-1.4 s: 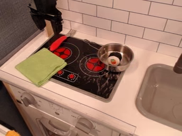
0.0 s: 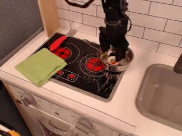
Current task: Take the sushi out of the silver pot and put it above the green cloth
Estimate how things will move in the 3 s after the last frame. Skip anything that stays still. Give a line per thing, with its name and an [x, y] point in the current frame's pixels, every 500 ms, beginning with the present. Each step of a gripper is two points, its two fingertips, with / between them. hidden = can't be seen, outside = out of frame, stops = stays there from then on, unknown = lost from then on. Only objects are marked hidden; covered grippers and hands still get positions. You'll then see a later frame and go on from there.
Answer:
toy sushi roll: [115, 59] [113, 58] [93, 35] [71, 38] [63, 43] [62, 46] [62, 46]
black robot gripper: [105, 52]/[118, 61] [106, 57]/[117, 65] [87, 35]/[97, 42] [65, 38]/[75, 45] [57, 44]/[68, 50] [56, 34]/[68, 41] [55, 31]/[69, 38]

